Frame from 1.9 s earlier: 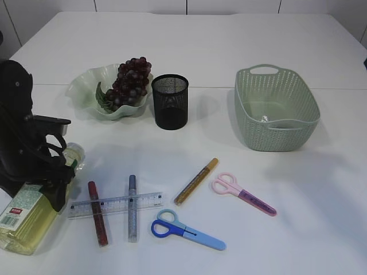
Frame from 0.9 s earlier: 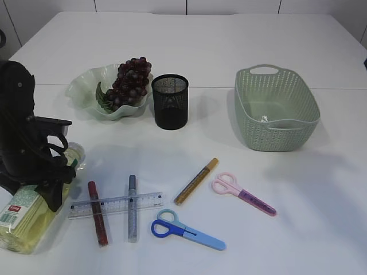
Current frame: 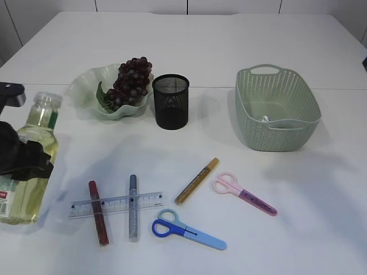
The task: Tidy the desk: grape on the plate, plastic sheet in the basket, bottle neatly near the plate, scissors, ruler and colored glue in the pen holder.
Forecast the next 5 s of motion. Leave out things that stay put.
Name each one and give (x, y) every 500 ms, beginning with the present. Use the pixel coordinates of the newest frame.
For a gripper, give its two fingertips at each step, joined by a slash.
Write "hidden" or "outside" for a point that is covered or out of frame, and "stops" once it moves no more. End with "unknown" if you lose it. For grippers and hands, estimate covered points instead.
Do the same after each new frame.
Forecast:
bottle of yellow liquid: (30, 162) (54, 133) (78, 105) (90, 113) (98, 114) (104, 112) (110, 111) stops
robot's left gripper: (27, 169)/(51, 172) (32, 111)/(57, 113) (83, 115)/(102, 120) (93, 123)/(111, 128) (107, 123)/(123, 127) (111, 119)/(128, 123) (107, 107)/(131, 113) (101, 71)/(127, 78) (68, 54)/(94, 59) (11, 123)/(43, 124) outside/(10, 198)

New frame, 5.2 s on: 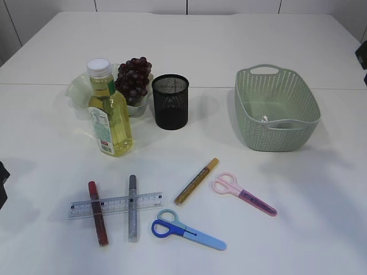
robot's left gripper: outside/(5, 204) outside outside outside/(19, 166) outside/(12, 176) outside/(10, 179) outside/(10, 180) outside/(9, 179) outside/(4, 179) stops
robot's right gripper: outside (366, 90)/outside (362, 91)/outside (325, 110)/(344, 101) (256, 163)/(270, 150) (235, 189)/(246, 174) (231, 197)/(242, 182) (231, 204)/(241, 189) (232, 203)/(242, 189) (231, 203)/(241, 190) (233, 201)/(238, 194)

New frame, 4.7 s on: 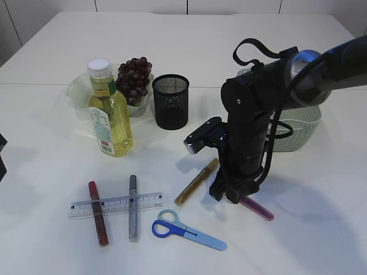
pink scissors: (241, 197) (241, 198) (239, 201) (239, 197) (239, 166) (210, 105) (183, 59) (171, 49) (172, 76) (173, 100) (173, 101)
robot's left gripper: outside/(4, 179) outside/(6, 179) outside/(7, 179) outside/(7, 179) outside/(8, 178) outside/(9, 178) outside/(8, 181) outside/(7, 183) outside/(5, 186) outside/(1, 186) outside/(2, 188)
robot's right gripper: (232, 202)/(239, 193) (233, 201)/(238, 194) (229, 203)/(235, 197) (228, 202)/(234, 195) (229, 170)/(236, 165) (207, 82)/(213, 81) (177, 58)/(182, 57) (165, 43)/(170, 41) (165, 59)/(170, 56) (164, 51)/(173, 49) (215, 23)/(230, 21)

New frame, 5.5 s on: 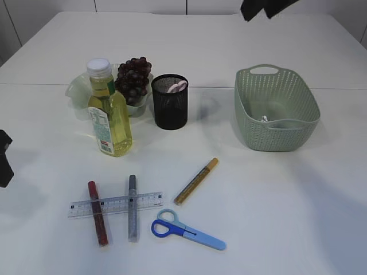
blue scissors: (186, 231) (186, 231) (186, 231) (186, 231) (186, 231) (186, 231) (186, 231) (186, 231) (184, 237) (189, 228) (199, 160)
robot's left gripper: outside/(12, 183) outside/(16, 177) outside/(17, 177) outside/(18, 176) outside/(19, 175) stops
robot's right gripper: (243, 15)/(262, 14) (195, 122)/(213, 109) (187, 211)/(196, 188) (179, 247)/(190, 225) (182, 248)/(190, 227) (183, 244)/(191, 223) (182, 249)/(190, 228) (184, 243)/(188, 233) (182, 245)/(186, 236) (186, 240)/(191, 231) (200, 173)/(205, 170)

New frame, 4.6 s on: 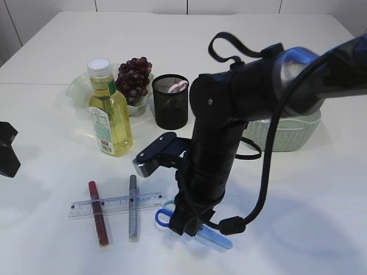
blue scissors: (191, 226) (201, 143) (190, 45) (172, 23) (169, 37) (169, 37) (169, 50) (164, 77) (173, 98) stops
robot's left gripper: outside/(20, 173) outside/(20, 173) outside/(27, 172) (8, 164)/(36, 162) (9, 163)/(36, 161) (8, 165)/(35, 163) (8, 165)/(35, 163) (8, 165)/(36, 163) (9, 165)/(36, 163) (7, 166)/(35, 164) (5, 157)/(32, 157)
robot's right gripper: (188, 234)/(193, 226) (199, 152)/(204, 150) (186, 44)/(190, 45) (169, 21)/(172, 22) (165, 37)/(168, 36) (167, 36)/(170, 34) (166, 49)/(169, 47) (165, 53)/(170, 50) (168, 43)/(174, 42) (194, 2)/(203, 0) (177, 56)/(187, 51)

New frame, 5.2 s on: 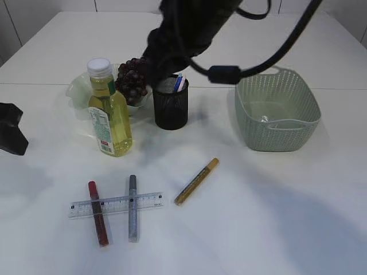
robot's left gripper: (1, 153)/(28, 152) outside outside stops
robot's right gripper: (149, 82)/(160, 73) (110, 148)/(119, 131) (109, 189)/(112, 166) (110, 201)/(115, 177) (103, 206)/(109, 181) (106, 214)/(112, 190) (112, 221)/(117, 197) stops

